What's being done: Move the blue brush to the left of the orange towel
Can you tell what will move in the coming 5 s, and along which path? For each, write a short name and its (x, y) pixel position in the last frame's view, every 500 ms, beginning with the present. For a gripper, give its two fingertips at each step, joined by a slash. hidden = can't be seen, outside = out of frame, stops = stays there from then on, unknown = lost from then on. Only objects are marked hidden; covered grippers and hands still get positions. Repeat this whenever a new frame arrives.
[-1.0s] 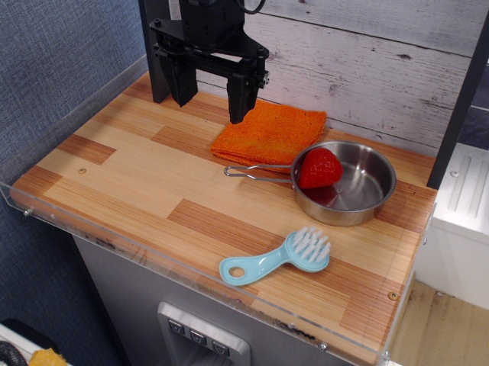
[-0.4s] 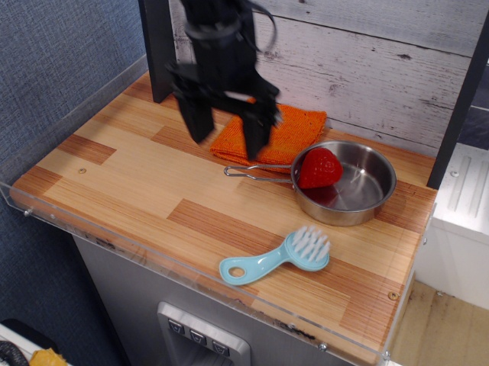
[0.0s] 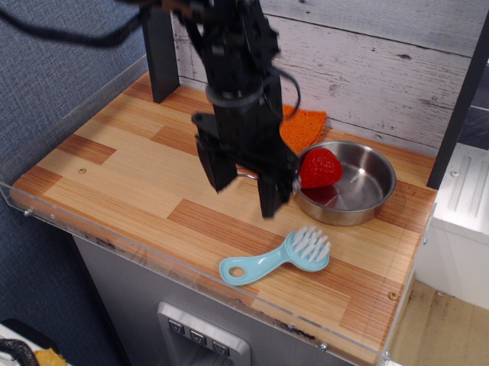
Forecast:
light blue brush with white bristles: (278, 256) (278, 256) (278, 256) (284, 250) (300, 263) (300, 201) (214, 114) (167, 116) (140, 114) (158, 120) (181, 128)
black robot gripper: (221, 190)/(270, 217) (244, 227)/(286, 265) (257, 259)/(294, 298) (272, 251)/(301, 279) (284, 269)/(303, 284) (280, 202)/(302, 218) (203, 116)/(225, 127) (153, 124)/(174, 134) (124, 125)/(144, 133) (140, 128)/(166, 139) (160, 127)/(193, 143)

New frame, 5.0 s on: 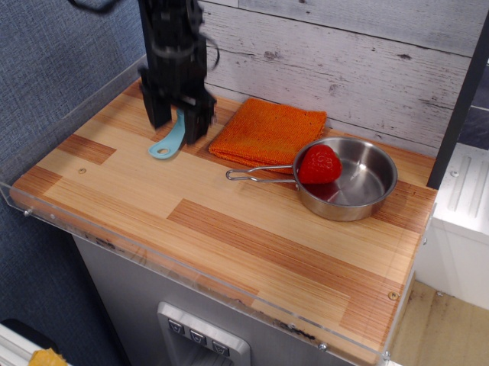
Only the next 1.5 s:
black robot gripper: (160, 127)/(193, 143) (136, 82)/(183, 103) (156, 105)/(206, 122) (161, 113)/(210, 130)

